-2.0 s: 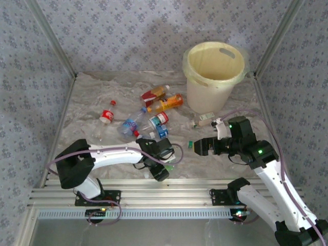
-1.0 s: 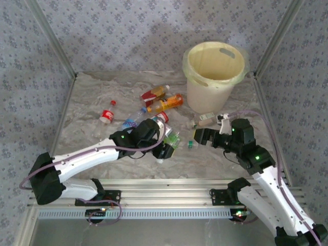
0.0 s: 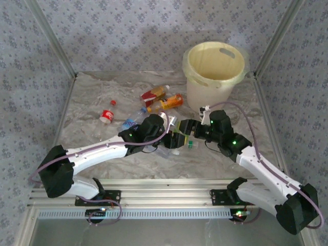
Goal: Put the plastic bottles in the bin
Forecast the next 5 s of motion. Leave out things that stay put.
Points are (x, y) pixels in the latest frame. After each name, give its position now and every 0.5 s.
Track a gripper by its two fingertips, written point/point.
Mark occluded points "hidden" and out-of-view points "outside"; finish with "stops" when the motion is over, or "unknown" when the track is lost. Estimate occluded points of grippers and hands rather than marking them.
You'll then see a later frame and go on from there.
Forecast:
clear bottle with green label: (180, 134) (188, 124) (197, 114) (206, 99) (216, 66) (218, 58) (216, 69) hidden hidden hidden hidden
robot's left gripper: (178, 137)/(185, 139) (178, 137)/(186, 139) (176, 131)/(188, 139) (167, 118)/(181, 128) (162, 116)/(176, 126) (154, 121)/(169, 132) (150, 125)/(165, 136) (150, 127)/(165, 139) (152, 130)/(167, 142) (150, 131)/(163, 146) (149, 130)/(162, 146)
robot's right gripper: (179, 124)/(188, 127) (180, 124)/(186, 126) (192, 118)/(198, 120) (206, 90)/(215, 90) (214, 56)/(225, 57) (215, 48)/(225, 48) (207, 67)/(217, 68) (205, 65)/(218, 68) (210, 59)/(225, 61) (191, 103)/(205, 100) (183, 136)/(197, 131)

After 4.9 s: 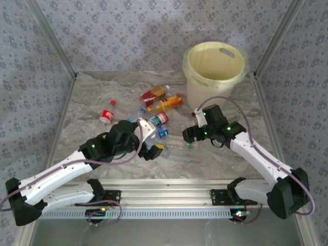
clear bottle with green neck band: (180, 143) (180, 143) (180, 143) (180, 143) (182, 142) (184, 140) (186, 132) (193, 100) (206, 64) (211, 53) (210, 59)
robot's left gripper: (149, 130)/(162, 146) (149, 130)/(162, 146) (149, 130)/(162, 146) (149, 130)/(162, 146) (150, 131)/(162, 147) (150, 131)/(162, 147) (151, 133)/(164, 147) (153, 124)/(167, 136) (158, 113)/(171, 126) (160, 107)/(173, 121) (161, 109)/(174, 122)
robot's right gripper: (185, 134)/(199, 130) (179, 143)/(193, 137) (176, 149)/(189, 141) (178, 155)/(188, 148) (180, 156)/(189, 150) (181, 156)/(188, 152) (184, 146)/(191, 143) (189, 114)/(197, 111) (201, 72)/(209, 71) (208, 61)/(216, 61) (206, 70)/(214, 71)

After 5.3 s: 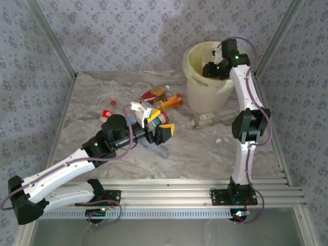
robot's left gripper: (160, 113)/(174, 125) (160, 113)/(173, 125) (160, 114)/(173, 126) (159, 116)/(173, 129) (155, 120)/(168, 137) (153, 123)/(166, 140) stops
robot's right gripper: (205, 74)/(213, 75) (201, 78)/(211, 80) (201, 74)/(213, 77) (210, 58)/(223, 62) (218, 80)/(232, 84) (216, 108)/(230, 117) (211, 111)/(222, 123) (203, 111)/(211, 124) (204, 113)/(211, 125) (208, 112)/(213, 124) (212, 114)/(217, 124)

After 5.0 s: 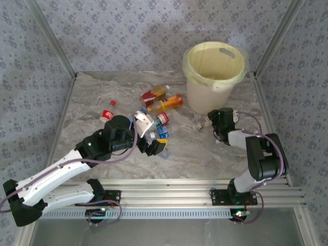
clear bottle with cream label: (210, 120) (216, 121) (224, 117) (229, 95) (223, 76) (217, 57) (214, 67) (214, 73) (213, 78) stops
robot's left gripper: (154, 124)/(166, 140) (155, 124)/(167, 140) (158, 124)/(170, 140) (162, 124)/(173, 139) (165, 119)/(177, 134) (167, 117)/(179, 130) (166, 117)/(179, 131) (165, 118)/(178, 133) (160, 121)/(173, 137) (155, 125)/(166, 143) (151, 124)/(163, 143)
robot's right gripper: (212, 114)/(217, 124) (219, 113)/(226, 121) (224, 108)/(235, 115) (227, 87)/(240, 91) (227, 48)/(242, 51) (214, 48)/(228, 49) (208, 64)/(222, 63) (205, 64)/(222, 64) (208, 63)/(226, 62) (194, 97)/(210, 96) (174, 130)/(188, 124)

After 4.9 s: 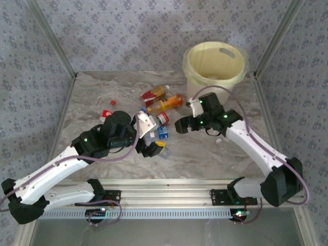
small bottle with blue label and white cap: (163, 132) (163, 132) (163, 132) (164, 133) (167, 135) (170, 137) (173, 134) (177, 123) (180, 112) (189, 97) (201, 78)
robot's left gripper: (153, 124)/(164, 143) (148, 125)/(160, 144) (148, 126)/(160, 144) (148, 127)/(160, 145) (149, 127)/(162, 145) (151, 127)/(163, 144) (151, 127)/(163, 144) (152, 127)/(164, 144) (154, 122)/(167, 137) (152, 108)/(167, 122) (149, 102)/(165, 113)
robot's right gripper: (177, 126)/(191, 122) (170, 140)/(183, 129) (164, 138)/(174, 123) (165, 139)/(173, 126) (175, 142)/(185, 134) (175, 148)/(187, 139) (177, 150)/(187, 142) (178, 143)/(187, 136) (180, 129)/(190, 124) (184, 97)/(194, 93) (201, 63)/(213, 63)

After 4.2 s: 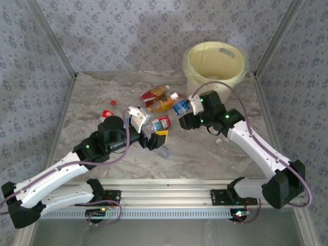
small bottle with blue label and white cap: (182, 108) (194, 89) (206, 71) (217, 52) (212, 64) (207, 77) stops
robot's left gripper: (153, 116)/(167, 131) (152, 106)/(167, 119) (148, 100)/(165, 110) (148, 102)/(165, 110) (154, 106)/(171, 116) (155, 110)/(171, 122) (153, 115)/(168, 129) (154, 120)/(168, 135) (155, 124)/(167, 139) stops
robot's right gripper: (181, 121)/(191, 117) (188, 83)/(199, 80) (208, 59)/(219, 59) (211, 64)/(222, 65) (207, 70)/(221, 72) (211, 67)/(226, 69) (216, 81)/(232, 83) (215, 116)/(232, 119) (220, 132)/(239, 139) (219, 144)/(237, 151) (213, 147)/(230, 154)

